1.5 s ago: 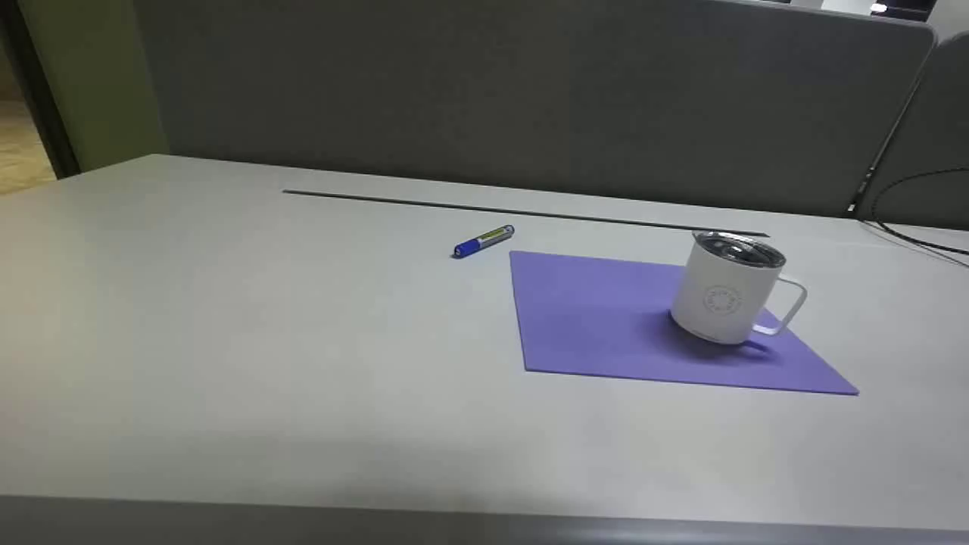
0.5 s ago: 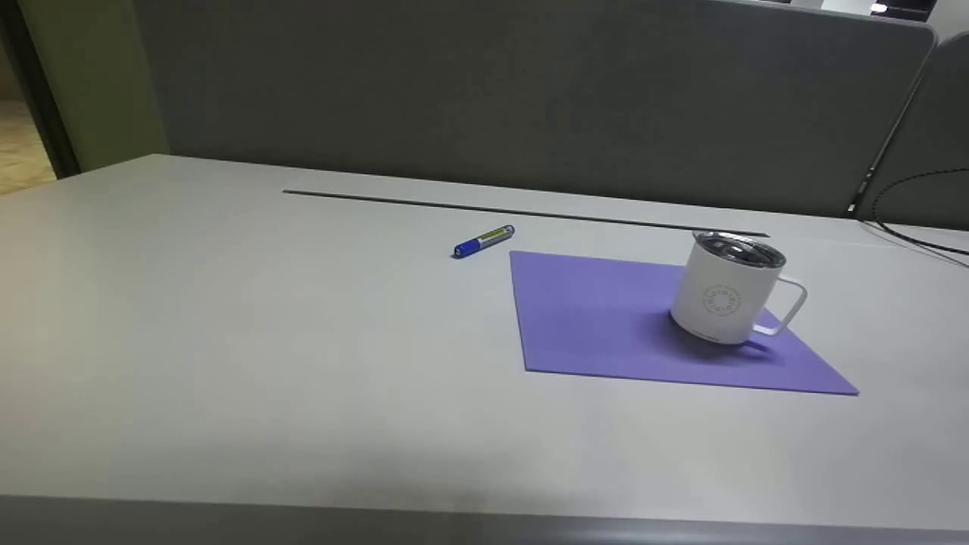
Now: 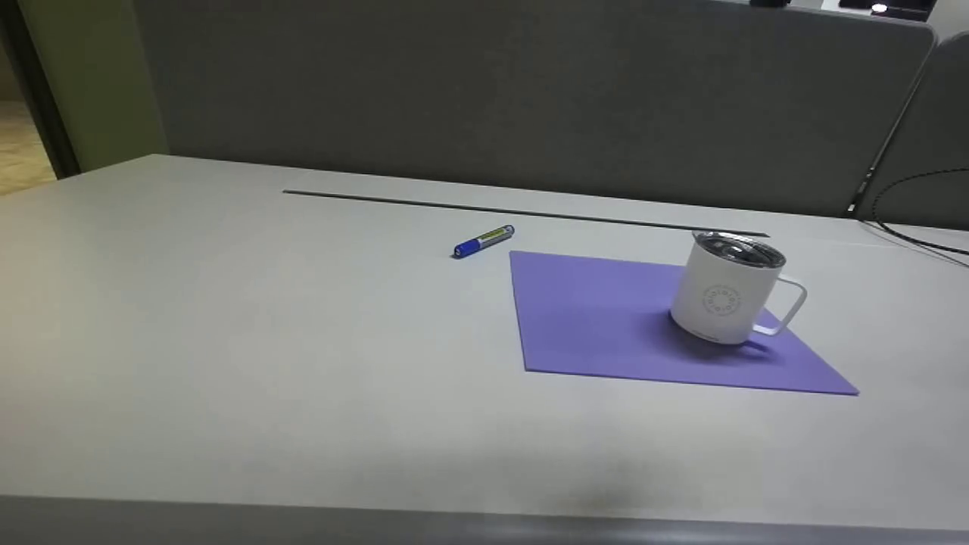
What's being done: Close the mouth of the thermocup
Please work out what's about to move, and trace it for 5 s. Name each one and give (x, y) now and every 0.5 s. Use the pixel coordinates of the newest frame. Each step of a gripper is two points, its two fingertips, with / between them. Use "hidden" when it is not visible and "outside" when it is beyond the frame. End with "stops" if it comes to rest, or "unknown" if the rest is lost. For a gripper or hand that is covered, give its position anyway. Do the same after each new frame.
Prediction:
black robot gripper: (768, 5)/(854, 8) (795, 35)/(852, 38) (822, 65)/(851, 69) (838, 97)/(857, 103) (823, 130)/(852, 141) (802, 160)/(824, 175) (783, 190)/(792, 197) (780, 198)/(784, 201) (778, 200)/(783, 203) (785, 216)/(793, 219) (796, 232)/(807, 235)

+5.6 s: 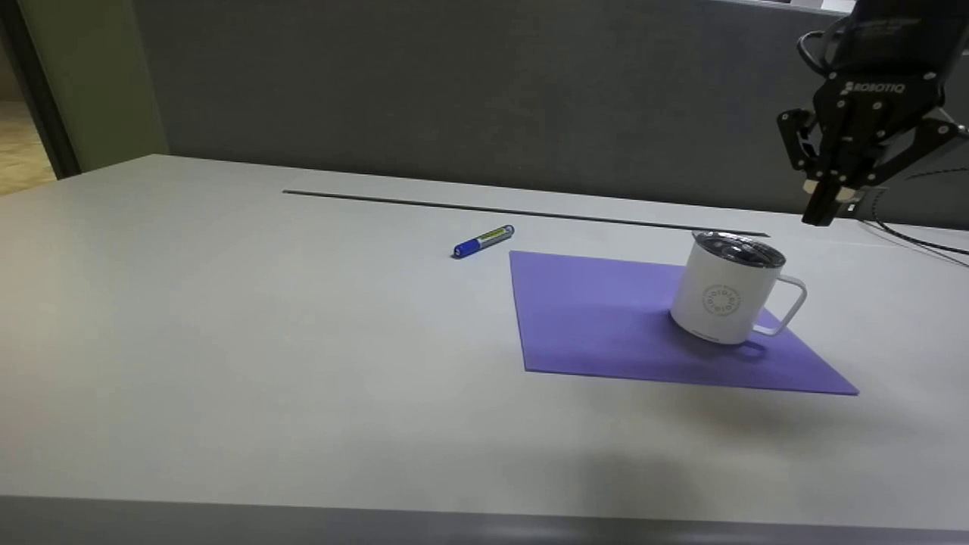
black robot gripper: (810, 223)/(821, 226) (812, 229)/(821, 232) (809, 236)/(818, 239) (779, 247)/(787, 250) (756, 256)/(764, 259) (755, 258)/(762, 261) (753, 256)/(760, 259) (726, 239)/(735, 242) (724, 238)/(733, 241) (738, 228)/(748, 231) (798, 176)/(809, 177)

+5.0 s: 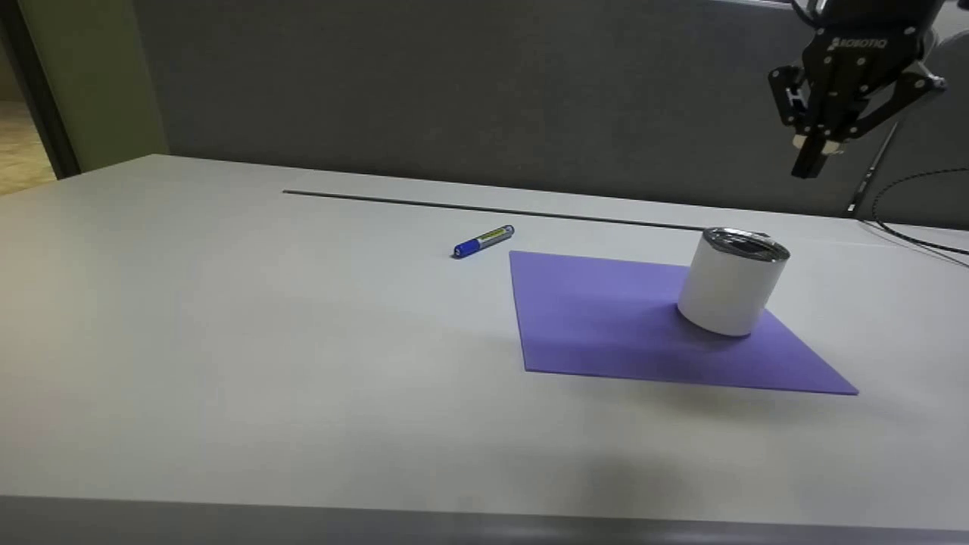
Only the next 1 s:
black robot gripper: (798, 176)/(809, 177) (851, 142)/(899, 147) (863, 105)/(954, 112)

